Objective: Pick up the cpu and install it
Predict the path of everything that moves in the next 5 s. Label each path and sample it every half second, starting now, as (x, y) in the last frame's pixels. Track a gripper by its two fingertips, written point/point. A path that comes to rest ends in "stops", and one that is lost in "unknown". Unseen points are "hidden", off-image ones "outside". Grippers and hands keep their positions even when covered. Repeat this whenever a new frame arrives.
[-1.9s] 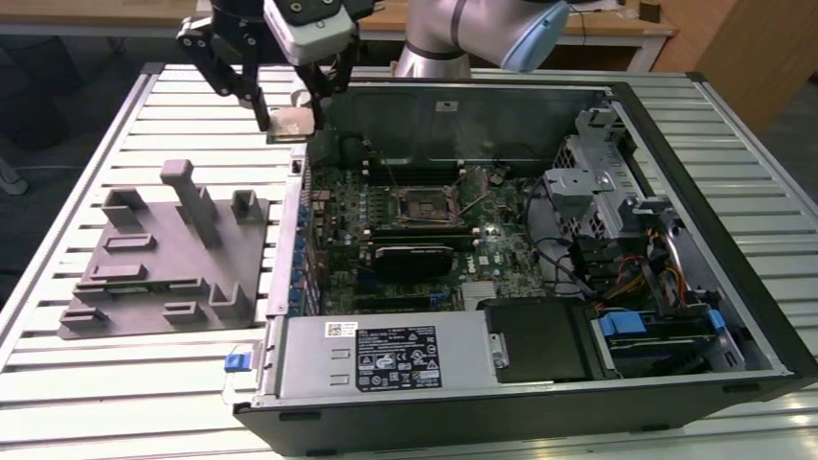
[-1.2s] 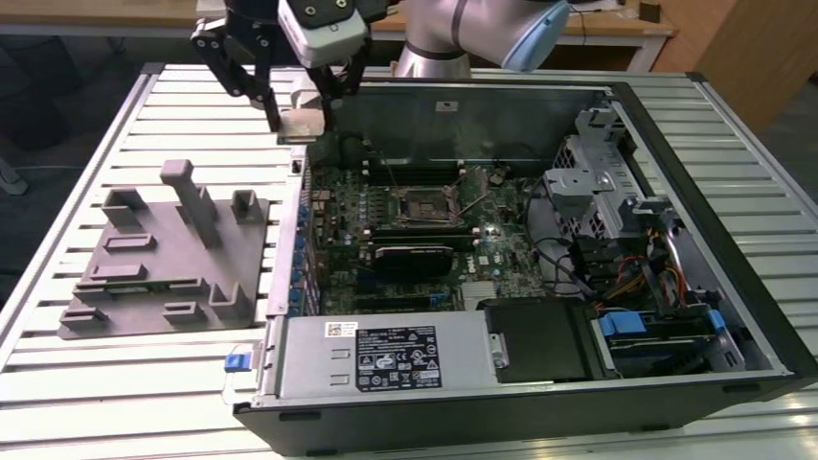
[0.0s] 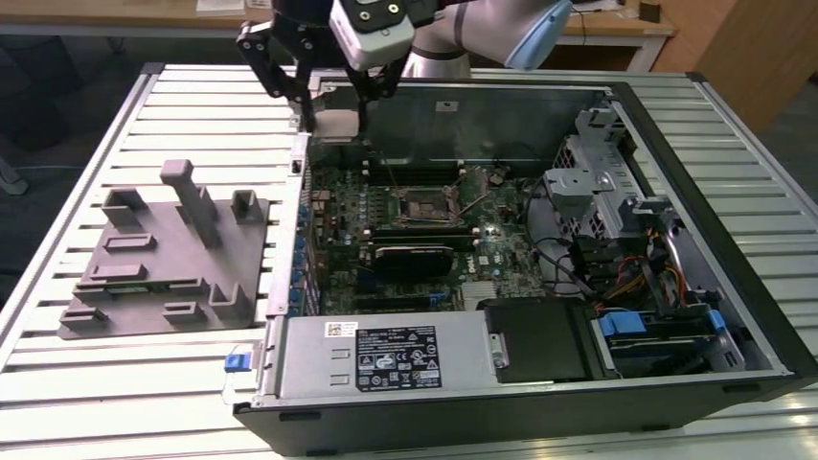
silver square CPU: (335, 124) (350, 124) (366, 123) (382, 123) (394, 123) (406, 123) (418, 123) (430, 123) (442, 123) (449, 123) (451, 124)
gripper: (359, 152)/(315, 154) (374, 152)/(330, 153) (388, 150)/(345, 151) (402, 148)/(360, 149) (414, 147)/(372, 147) (422, 146)/(381, 147) (437, 146)/(396, 146) (450, 146)/(410, 146) (463, 146)/(422, 145) stops

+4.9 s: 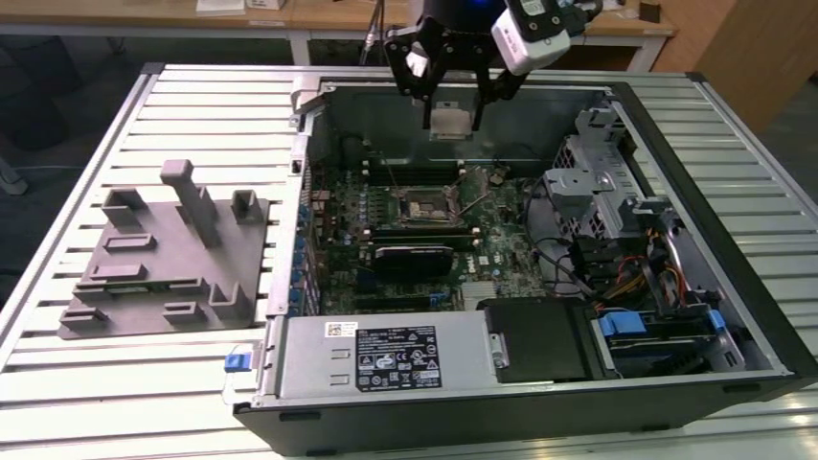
gripper: (468, 146)/(428, 145) (469, 147)/(428, 145) (470, 149)/(429, 145) (470, 151)/(430, 145) (471, 154)/(431, 145) (471, 156)/(433, 145) (471, 158)/(434, 145) (471, 160)/(436, 145) (471, 163)/(437, 145) stops

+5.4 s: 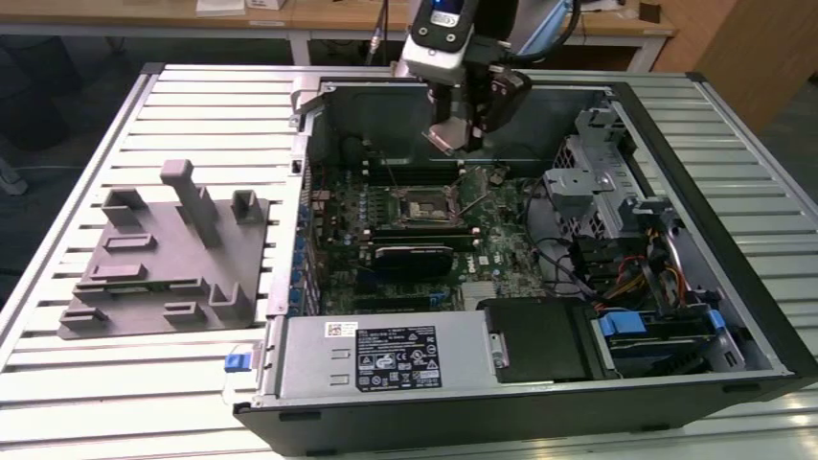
gripper: (469, 168)/(442, 146) (468, 170)/(444, 146) (467, 172)/(445, 147) (465, 174)/(447, 147) (464, 175)/(449, 148) (462, 177)/(451, 149) (460, 178)/(452, 150) (460, 177)/(452, 149) (459, 174)/(452, 147) (456, 175)/(449, 147) (454, 179)/(446, 152)

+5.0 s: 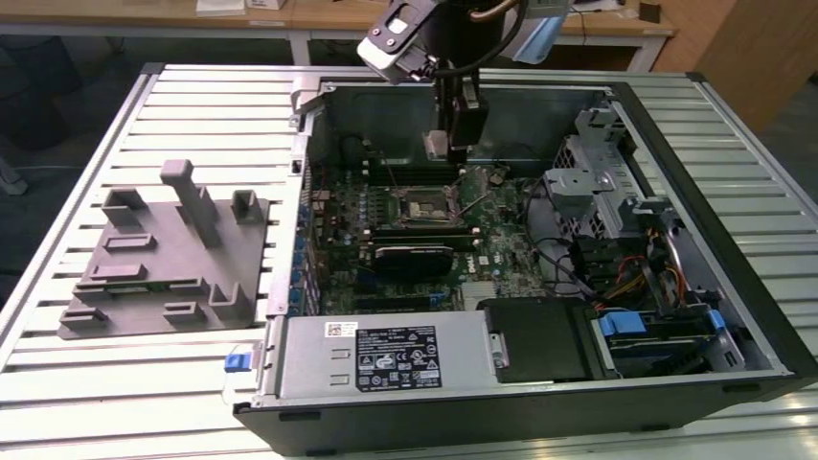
silver square CPU: (445, 143) (444, 145) (443, 147) (441, 148) (439, 149) (438, 151) (437, 153) (436, 155) (434, 157) (433, 161) (433, 166)
gripper: (454, 179)/(446, 152) (454, 181)/(445, 155) (452, 182)/(443, 155) (449, 183)/(441, 157) (447, 184)/(439, 157) (446, 184)/(438, 159) (444, 187)/(437, 161) (442, 188)/(436, 163) (440, 188)/(435, 164) (439, 193)/(434, 168) (439, 198)/(433, 173)

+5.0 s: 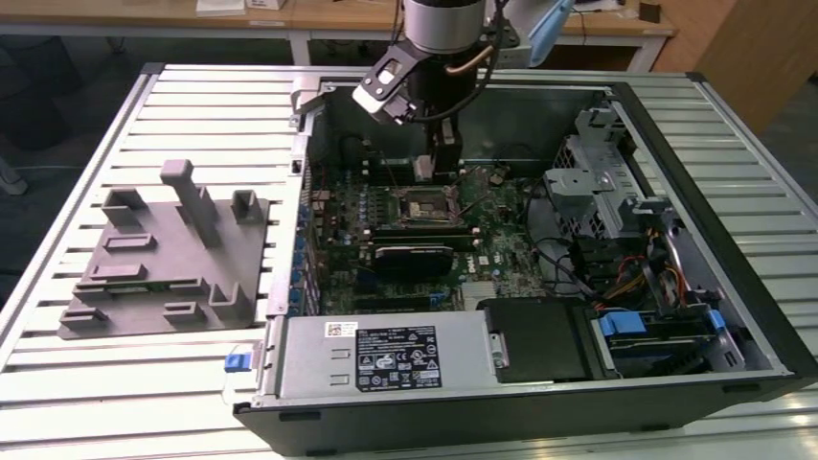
silver square CPU: (433, 166) (433, 170) (432, 174) (432, 177) (432, 180) (431, 183) (431, 185) (431, 187) (430, 189) stops
gripper: (439, 198)/(433, 173) (438, 202)/(433, 178) (438, 205)/(433, 181) (437, 206)/(432, 182) (437, 211)/(432, 186) (436, 214)/(432, 189) (436, 216)/(431, 192) (436, 218)/(431, 194) stops

